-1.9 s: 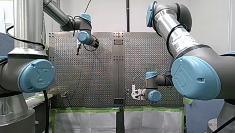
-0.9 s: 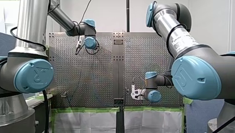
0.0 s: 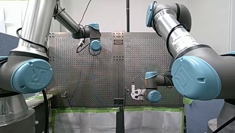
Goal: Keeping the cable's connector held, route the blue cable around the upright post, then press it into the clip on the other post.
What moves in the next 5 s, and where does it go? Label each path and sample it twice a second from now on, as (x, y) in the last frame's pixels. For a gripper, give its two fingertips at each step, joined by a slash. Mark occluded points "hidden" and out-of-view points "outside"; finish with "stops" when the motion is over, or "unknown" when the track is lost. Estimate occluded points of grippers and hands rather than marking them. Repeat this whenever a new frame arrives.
left gripper: (96, 48)/(94, 48) (96, 49)/(94, 48) (95, 49)/(94, 48) (95, 49)/(93, 48) (95, 51)/(93, 50) (95, 53)/(94, 53) (95, 57)/(94, 56) (96, 59)/(94, 58) (96, 65)/(94, 64) (96, 66)/(94, 65) (95, 73)/(94, 72)

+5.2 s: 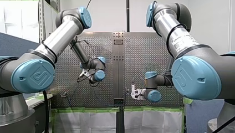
left gripper: (95, 76)/(93, 75) (94, 81)/(93, 80) (94, 86)/(93, 85) (94, 92)/(93, 91) (96, 96)/(94, 95) (98, 99)/(97, 98) (103, 101)/(101, 100) (109, 103)/(108, 102) (117, 103)/(116, 103) (121, 102)/(119, 101) (123, 100)/(121, 100)

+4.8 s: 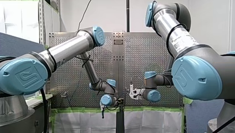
left gripper: (122, 101)/(121, 100) (124, 100)/(122, 100) (124, 99)/(123, 99) (124, 98)/(123, 99) (124, 98)/(122, 99) (123, 98)/(122, 98) (123, 97)/(122, 98) (124, 98)/(122, 98) (124, 97)/(122, 97) (124, 95)/(123, 95) (125, 94)/(124, 95)

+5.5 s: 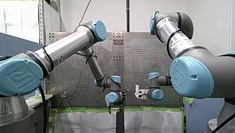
left gripper: (126, 94)/(124, 94) (127, 92)/(126, 92) (128, 91)/(127, 91) (127, 93)/(126, 93) (124, 93)/(122, 94) (123, 93)/(122, 94) (123, 94)/(122, 94) (123, 94)/(122, 95) (124, 93)/(122, 93) (122, 92)/(121, 92) (121, 91)/(120, 91)
right gripper: (143, 89)/(143, 91) (145, 88)/(145, 90) (146, 87)/(146, 89) (147, 87)/(147, 89) (147, 87)/(147, 89) (147, 87)/(147, 89) (147, 88)/(147, 90) (147, 90)/(147, 91) (147, 89)/(147, 91) (148, 87)/(148, 89) (149, 86)/(149, 88)

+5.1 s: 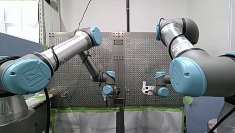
left gripper: (121, 90)/(119, 91) (121, 90)/(120, 90) (122, 89)/(120, 90) (122, 93)/(120, 93) (120, 97)/(119, 97) (120, 97)/(118, 96) (121, 95)/(120, 94) (124, 93)/(123, 93) (127, 91)/(126, 91) stops

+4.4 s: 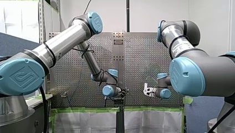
left gripper: (127, 91)/(126, 91) (128, 90)/(126, 91) (128, 90)/(125, 90) (126, 85)/(122, 85) (123, 79)/(118, 80) (119, 74)/(115, 76) (115, 72)/(111, 73) (111, 71)/(107, 72) (107, 72)/(103, 74) (106, 73)/(101, 74) (106, 71)/(102, 73)
right gripper: (151, 87)/(151, 89) (151, 88)/(151, 90) (152, 88)/(152, 90) (152, 88)/(152, 90) (152, 88)/(152, 90) (151, 88)/(151, 90) (150, 88)/(150, 90) (151, 88)/(151, 90) (152, 87)/(152, 89) (154, 82)/(154, 83) (156, 76)/(156, 78)

